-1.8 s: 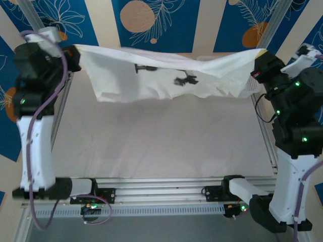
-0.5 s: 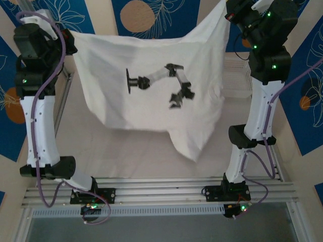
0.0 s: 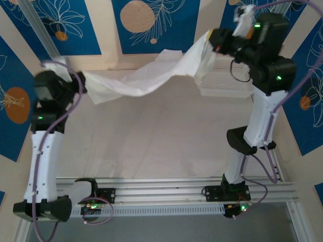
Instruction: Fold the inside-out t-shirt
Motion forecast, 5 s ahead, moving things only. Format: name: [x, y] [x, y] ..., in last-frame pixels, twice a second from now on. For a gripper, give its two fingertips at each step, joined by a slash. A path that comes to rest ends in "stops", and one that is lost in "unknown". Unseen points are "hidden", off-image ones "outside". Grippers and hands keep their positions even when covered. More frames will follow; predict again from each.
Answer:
white t-shirt: [156, 73] [155, 88] [154, 102] [153, 117] [153, 118] [154, 119] [152, 122] [152, 122] [152, 124] stops
robot's left gripper: [80, 72]/[80, 72] [97, 126]/[97, 126] [88, 144]/[92, 140] [97, 120]/[98, 119] [106, 118]/[106, 117] [103, 114]/[103, 114] [103, 119]/[103, 119] [98, 145]/[99, 144] [93, 138]/[93, 138] [90, 139]/[95, 134] [89, 142]/[95, 136]
robot's right gripper: [210, 33]/[210, 33] [203, 116]/[203, 116] [214, 135]/[218, 139] [198, 105]/[200, 106] [198, 132]/[198, 132] [192, 155]/[193, 156] [196, 147]/[197, 147] [196, 146]/[197, 146] [201, 151]/[201, 151] [205, 150]/[208, 155] [205, 151]/[205, 151]

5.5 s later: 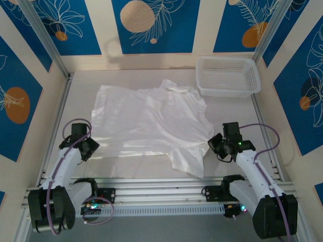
robot's left gripper: [88, 154]/[94, 146] [85, 152]/[89, 148] [87, 151]/[90, 148] [86, 154]/[90, 149] [88, 152]/[90, 150] [89, 153]/[89, 152] [86, 161]/[87, 161] [86, 153]/[86, 153] [84, 140]/[84, 140] [87, 134]/[87, 134] [88, 135]/[88, 135]
robot's right gripper: [211, 145]/[211, 145] [211, 144]/[211, 144] [211, 143]/[211, 143] [211, 143]/[211, 143] [211, 143]/[211, 143] [211, 143]/[211, 144] [214, 149]/[214, 150] [213, 142]/[213, 142] [212, 127]/[212, 127] [211, 121]/[211, 122] [209, 121]/[209, 122]

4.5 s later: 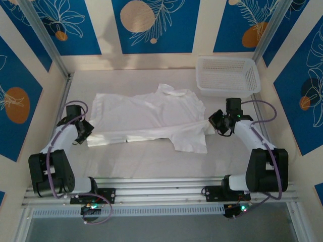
white t-shirt: [152, 119] [152, 119] [152, 118] [152, 118] [151, 118] [150, 122] [149, 126] [149, 130] [149, 134] [150, 138] [151, 139]
robot's left gripper: [87, 134]/[87, 134] [88, 135]/[88, 135] [84, 125]/[90, 120] [110, 125]/[117, 123] [111, 126]/[120, 124] [110, 128]/[117, 126] [110, 128]/[110, 128] [105, 148]/[105, 148] [103, 134]/[108, 131] [104, 135]/[111, 131] [104, 136]/[111, 132]
robot's right gripper: [211, 121]/[211, 122] [209, 121]/[209, 122] [211, 119]/[218, 126] [203, 151]/[205, 152] [186, 119]/[187, 119] [190, 102]/[195, 106] [190, 130]/[191, 130] [191, 149]/[191, 150] [184, 123]/[192, 127] [176, 117]/[185, 116] [178, 100]/[179, 100]

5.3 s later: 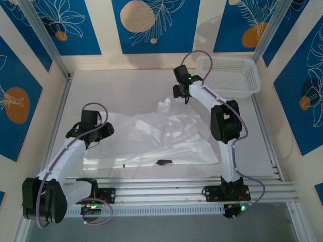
robot's left gripper: [103, 133]/[111, 129] [103, 133]/[111, 130] [102, 134]/[110, 130] [96, 124]/[105, 120] [94, 117]/[101, 113] [94, 114]/[100, 110] [95, 114]/[98, 112] [95, 112]/[96, 112] [96, 106]/[96, 106] [91, 113]/[91, 113] [85, 122]/[85, 122]
robot's right gripper: [178, 94]/[189, 92] [188, 107]/[199, 106] [185, 109]/[193, 108] [189, 104]/[189, 104] [188, 102]/[188, 102] [187, 101]/[188, 101] [188, 101]/[188, 101] [190, 102]/[190, 102] [195, 104]/[196, 104] [201, 106]/[201, 107] [205, 115]/[205, 115]

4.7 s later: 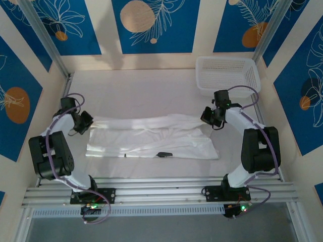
robot's left gripper: [91, 124]/[91, 124] [84, 125]/[84, 125] [86, 127]/[92, 123] [106, 125]/[113, 123] [106, 129]/[114, 126] [107, 130]/[115, 127] [120, 125]/[129, 123] [124, 124]/[136, 123] [123, 124]/[135, 123] [119, 129]/[119, 129] [118, 126]/[118, 126]
robot's right gripper: [204, 119]/[204, 119] [205, 124]/[205, 124] [200, 115]/[207, 118] [196, 118]/[199, 119] [200, 124]/[200, 124] [196, 130]/[204, 133] [177, 127]/[185, 129] [175, 129]/[178, 130] [167, 151]/[171, 151] [188, 133]/[189, 133] [193, 140]/[193, 140]

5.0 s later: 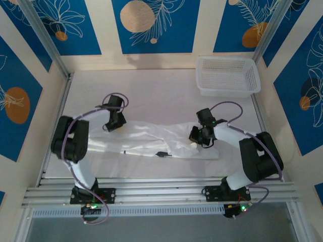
white t-shirt: [152, 140] [141, 126] [127, 127] [127, 127] [129, 127] [132, 127] [132, 126] [132, 126] [134, 119] [137, 110] [137, 103]
robot's left gripper: [118, 126]/[118, 125] [135, 90]/[135, 90] [125, 94]/[130, 90] [100, 138]/[110, 131] [107, 156]/[116, 148] [113, 161]/[116, 158] [118, 161]/[124, 157] [123, 158]/[123, 158] [125, 162]/[125, 161] [122, 127]/[122, 127] [119, 99]/[119, 99]
robot's right gripper: [193, 140]/[193, 140] [152, 147]/[153, 148] [137, 140]/[141, 140] [144, 155]/[152, 155] [147, 150]/[147, 151] [150, 147]/[150, 147] [150, 149]/[151, 149] [150, 149]/[151, 149] [161, 159]/[162, 159] [156, 119]/[156, 119] [150, 92]/[150, 92]

